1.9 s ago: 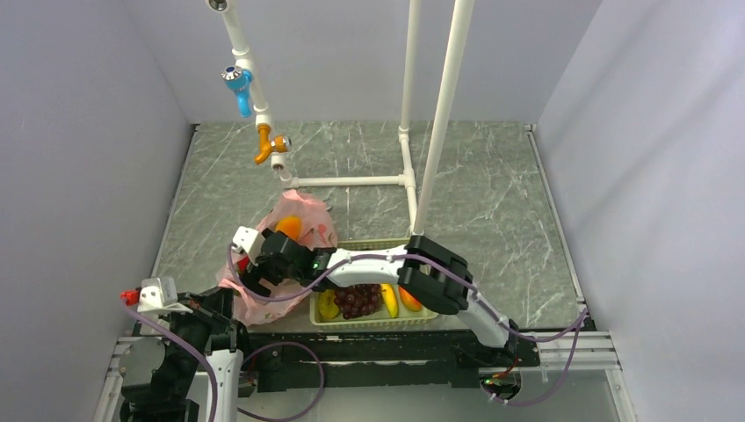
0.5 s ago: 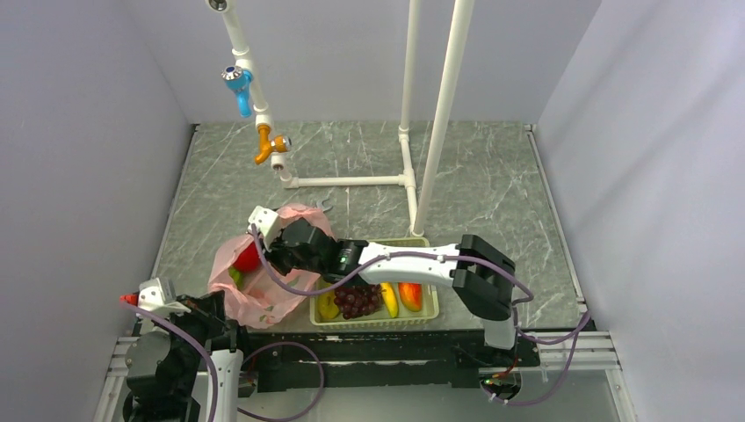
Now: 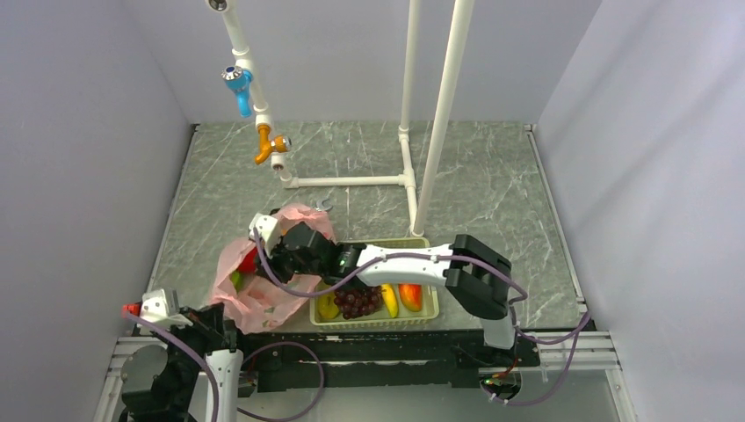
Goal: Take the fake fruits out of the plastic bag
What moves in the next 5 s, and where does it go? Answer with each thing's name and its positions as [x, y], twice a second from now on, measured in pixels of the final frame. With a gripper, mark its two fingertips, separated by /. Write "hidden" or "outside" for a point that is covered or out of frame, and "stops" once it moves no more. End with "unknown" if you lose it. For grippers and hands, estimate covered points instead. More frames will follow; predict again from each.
pink plastic bag: [270, 267] [275, 268] [275, 269] [270, 268] [268, 263] [269, 259] [269, 255] stops
orange-yellow fake mango: hidden hidden [284, 244] [284, 243] [282, 241] hidden hidden hidden hidden [268, 217] [268, 233]
red fake fruit: [250, 261] [256, 263] [258, 260] hidden [256, 256] [255, 257] [252, 256] [248, 253] [244, 251] [246, 245] [248, 244]
green fake fruit: [237, 280] hidden hidden hidden hidden hidden hidden hidden hidden [232, 266] [232, 266]
robot's left gripper: [221, 302]/[221, 302] [178, 338]/[216, 339] [224, 271]/[261, 263] [237, 241]/[272, 243] [251, 225]/[251, 225] [237, 209]/[237, 209] [252, 216]/[252, 216] [254, 214]/[254, 214] [253, 220]/[253, 220] [244, 228]/[244, 228] [243, 225]/[243, 225]
robot's right gripper: [255, 274]/[261, 262] [249, 323]/[257, 297] [275, 285]/[292, 263] [278, 287]/[295, 265] [269, 268]/[285, 250] [257, 258]/[274, 237] [265, 250]/[284, 224] [259, 242]/[278, 220] [262, 237]/[274, 221] [261, 228]/[275, 211] [256, 254]/[267, 235]

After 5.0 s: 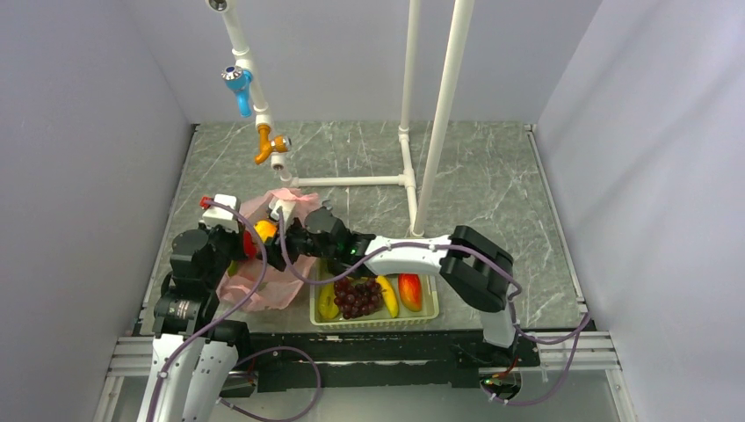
pink plastic bag: [267, 251] [268, 253] [272, 255] [269, 253] [273, 259] [274, 257] [275, 257] [277, 258] [278, 259] stops
orange-yellow fake mango: [268, 233] [295, 269] [368, 250] [389, 257] [390, 271] [390, 275] hidden hidden hidden hidden [388, 275]
red fake fruit: [248, 244] [244, 246] [244, 248] [264, 250] [274, 260] [275, 260] [277, 259] [278, 258] stops
green fake fruit: [232, 266] [232, 266] [234, 260] hidden [240, 249] [244, 247] hidden hidden hidden hidden hidden
robot's left gripper: [243, 225]/[243, 225] [241, 224]/[241, 224] [233, 213]/[233, 213] [215, 188]/[215, 188] [230, 208]/[230, 208] [209, 225]/[250, 227] [229, 282]/[265, 280] [243, 294]/[263, 291] [230, 313]/[230, 313] [242, 314]/[242, 314] [247, 314]/[247, 314]
robot's right gripper: [256, 256]/[266, 237] [288, 291]/[295, 271] [355, 264]/[372, 251] [373, 260]/[391, 249] [367, 266]/[394, 249] [335, 284]/[358, 256] [323, 281]/[344, 250] [282, 282]/[311, 249] [347, 235]/[349, 234] [332, 275]/[358, 249] [334, 285]/[352, 246]

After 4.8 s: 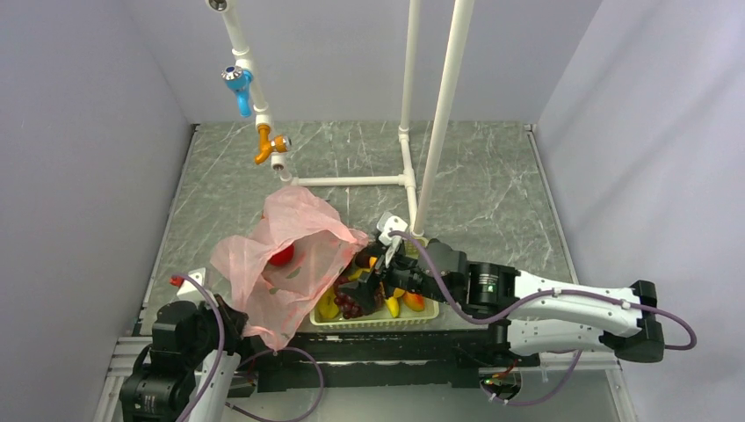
pink plastic bag: [283, 261] [282, 262] [281, 263] [281, 263] [281, 263] [275, 262] [271, 261] stops
robot's right gripper: [340, 286]/[361, 251] [309, 287]/[322, 241] [268, 293]/[274, 270] [273, 277]/[286, 260] [263, 268]/[286, 247] [265, 263]/[290, 241] [262, 256]/[278, 242] [266, 256]/[279, 243] [274, 250]/[280, 244] [254, 266]/[277, 240] [256, 262]/[273, 242]

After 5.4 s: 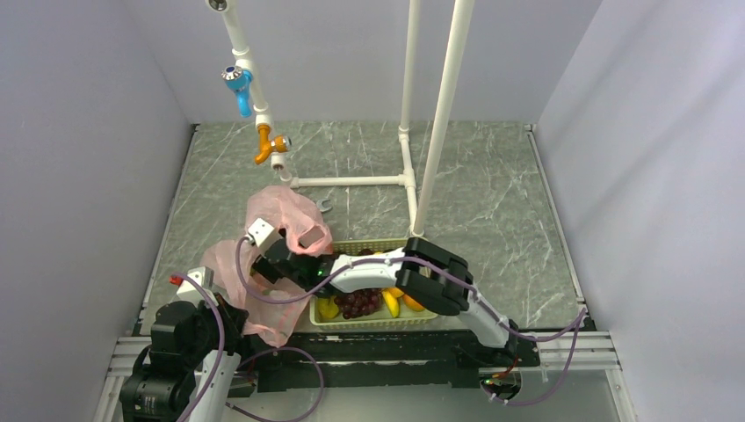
red fake fruit: hidden [274, 256] [302, 268] [353, 257] [405, 250] [406, 252] stops
robot's right gripper: [262, 262]/[278, 243] [261, 259]/[279, 239] [294, 280]/[308, 256] [349, 269]/[364, 242] [396, 250]/[420, 240] [397, 257]/[421, 250] [390, 251]/[423, 240] [322, 320]/[331, 286] [266, 274]/[274, 264] [257, 268]/[267, 255] [251, 285]/[268, 258]

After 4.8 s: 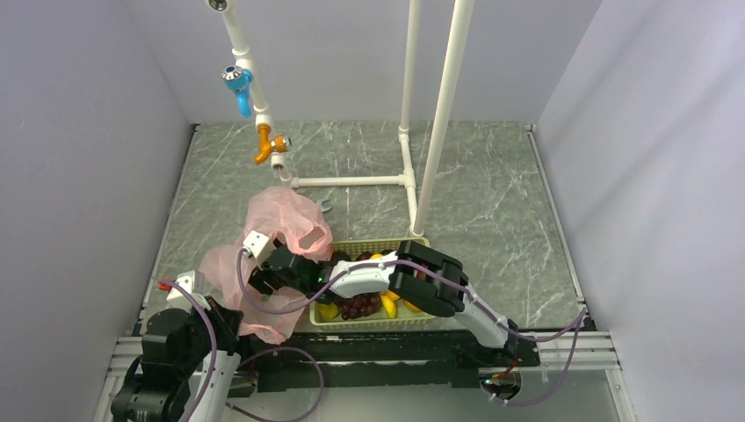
pink plastic bag: [268, 262] [264, 264] [253, 263] [258, 258] [262, 257] [255, 256] [246, 251] [257, 248] stops
robot's left gripper: [241, 313]/[241, 313] [243, 314]/[243, 314] [245, 314]/[245, 314] [245, 313]/[245, 313] [245, 313]/[245, 313] [247, 314]/[247, 314] [247, 311]/[262, 308] [214, 272]/[250, 264] [192, 264]/[225, 241] [192, 275]/[210, 248] [220, 256]/[230, 243]
robot's right gripper: [252, 280]/[267, 258] [245, 279]/[263, 249] [233, 281]/[247, 251] [247, 266]/[249, 262] [268, 234]/[270, 232] [232, 271]/[247, 242] [229, 274]/[243, 247] [252, 265]/[268, 240] [250, 264]/[266, 239] [248, 273]/[259, 245] [244, 266]/[257, 237]

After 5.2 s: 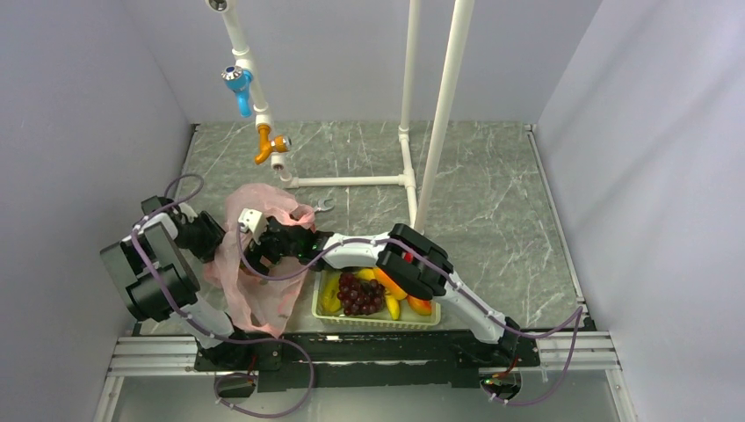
pink plastic bag: [260, 253] [262, 251] [266, 249] [267, 248] [268, 248] [270, 247] [252, 241] [228, 232] [223, 235] [233, 242] [234, 241]
green fake fruit: hidden hidden hidden hidden hidden [367, 255] hidden hidden hidden [364, 274] [364, 275]
robot's left gripper: [227, 253]/[237, 242] [235, 251]/[247, 241] [223, 245]/[240, 233] [204, 242]/[227, 227] [205, 228]/[232, 215] [242, 212]/[267, 212] [253, 221]/[260, 220] [208, 212]/[208, 212] [197, 225]/[208, 221] [188, 228]/[218, 217] [193, 223]/[226, 214]
robot's right gripper: [246, 265]/[259, 236] [245, 259]/[257, 235] [254, 256]/[261, 243] [275, 261]/[283, 249] [329, 266]/[339, 252] [364, 262]/[376, 249] [370, 266]/[383, 255] [382, 273]/[395, 264] [362, 264]/[375, 255] [349, 256]/[362, 247] [344, 261]/[370, 243]

